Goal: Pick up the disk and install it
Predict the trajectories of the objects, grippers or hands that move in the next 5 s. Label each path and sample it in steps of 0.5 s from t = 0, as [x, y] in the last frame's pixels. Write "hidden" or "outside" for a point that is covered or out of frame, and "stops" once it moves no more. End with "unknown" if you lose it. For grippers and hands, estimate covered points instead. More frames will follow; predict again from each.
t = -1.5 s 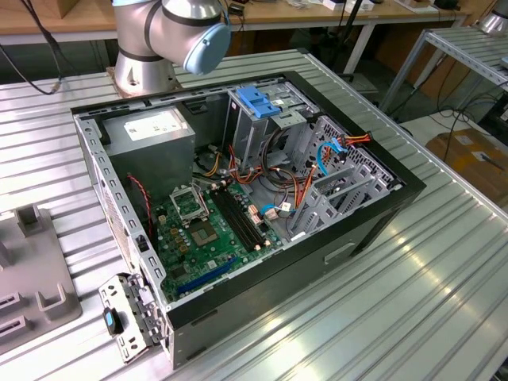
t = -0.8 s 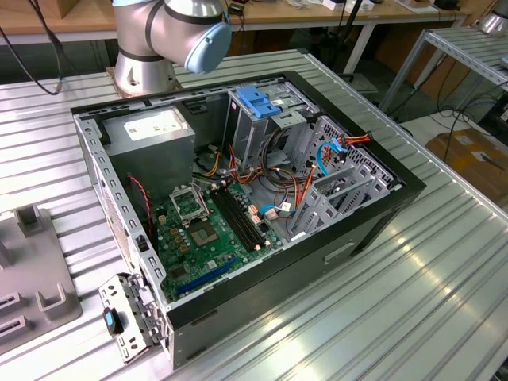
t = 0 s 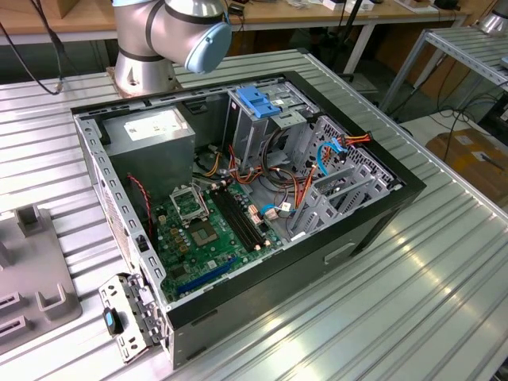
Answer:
hard disk in blue caddy: hidden hidden hidden hidden hidden [2, 137] [4, 131] [6, 123] [8, 116] stops

